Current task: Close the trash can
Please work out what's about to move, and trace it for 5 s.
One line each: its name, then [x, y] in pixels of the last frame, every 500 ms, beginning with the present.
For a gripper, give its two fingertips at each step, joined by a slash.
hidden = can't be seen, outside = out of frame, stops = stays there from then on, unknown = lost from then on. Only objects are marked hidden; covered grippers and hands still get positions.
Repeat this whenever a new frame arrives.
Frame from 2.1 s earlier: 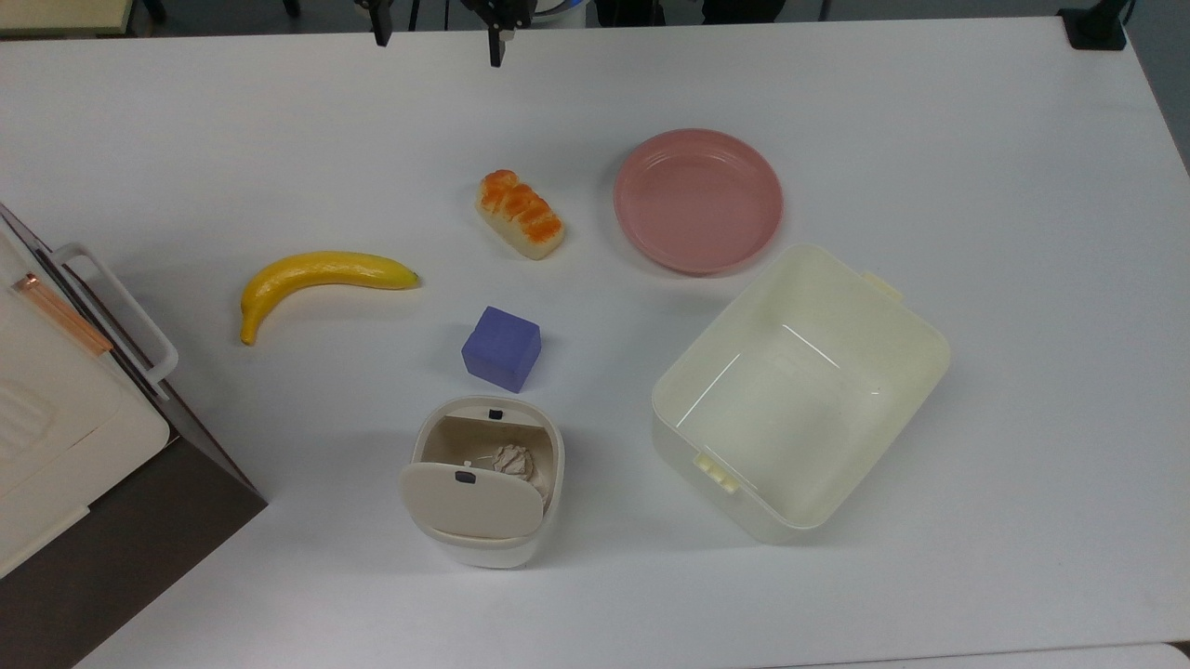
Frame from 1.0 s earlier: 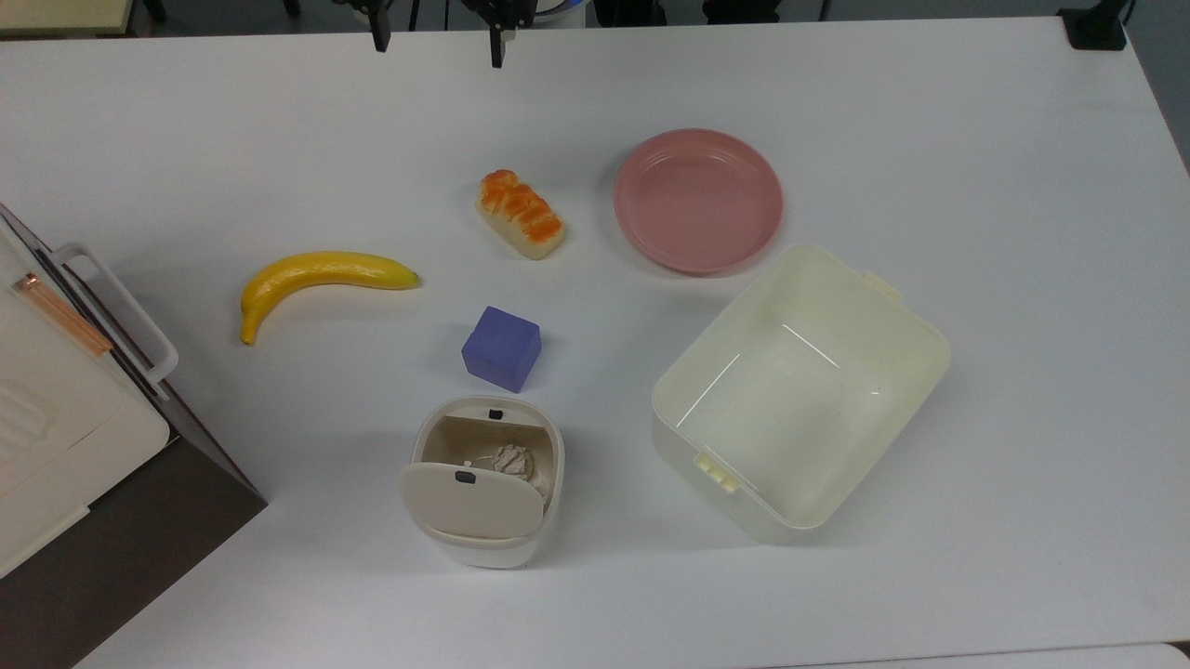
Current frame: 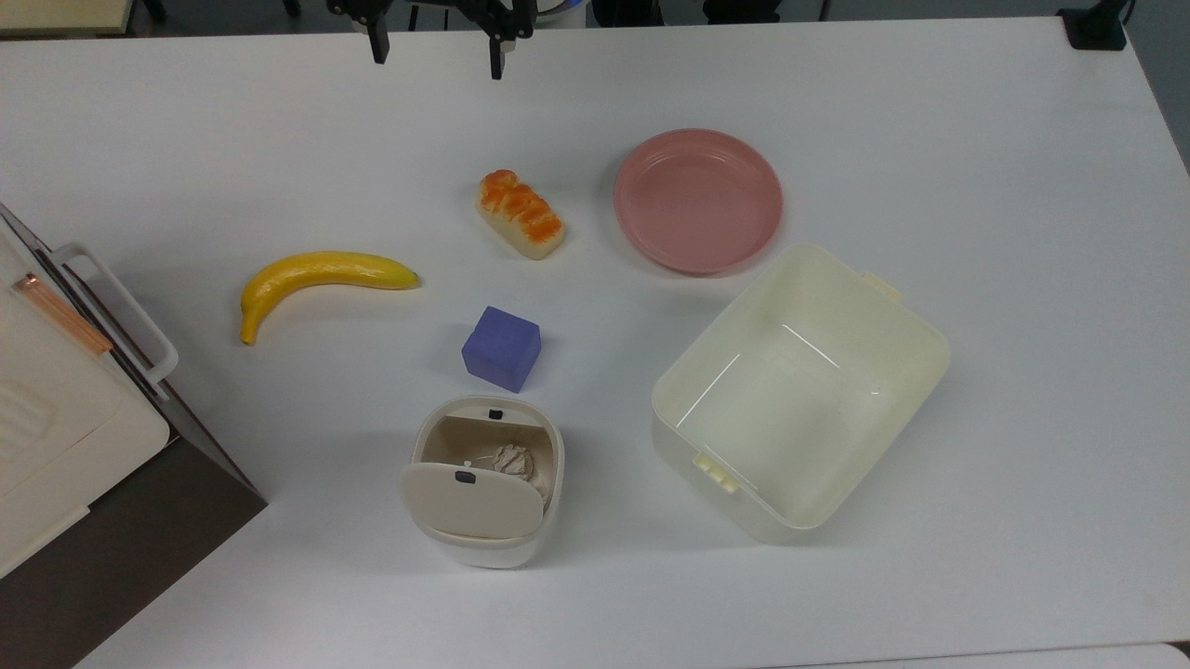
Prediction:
gripper: [389, 59]/[494, 73] [389, 59]/[494, 73] [388, 55]/[492, 68] [405, 86]/[473, 94] [419, 258]/[420, 259] [373, 372]/[373, 373] [445, 459]/[445, 460] [453, 481]/[453, 481] [457, 502]/[458, 503] [457, 461]/[458, 461] [465, 408]/[465, 409]

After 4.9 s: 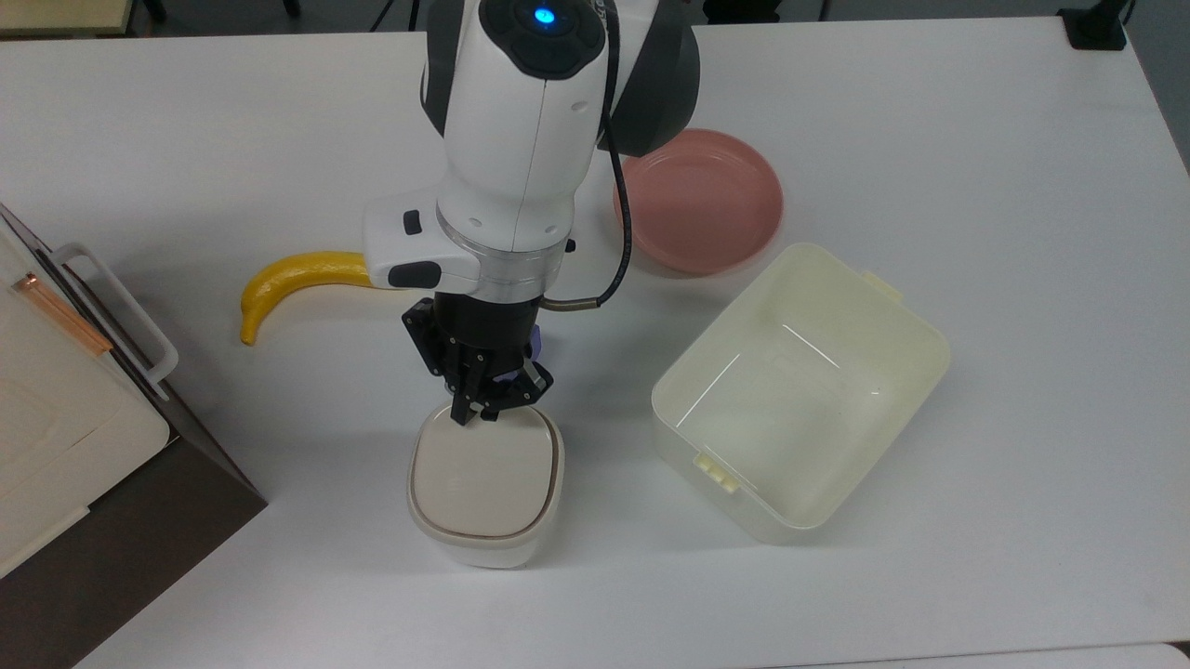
beige trash can with hinged lid: [485, 481] [485, 481] [488, 484] [493, 517] stops
gripper: [464, 418]/[465, 418] [467, 397]/[468, 398] [466, 391]/[467, 391] [475, 432]/[476, 433] [478, 447]/[478, 448] [474, 463]/[474, 464] [478, 475]/[479, 475] [480, 471]/[485, 475] [458, 330]/[473, 338] [408, 122]/[456, 128] [370, 26]/[473, 33]

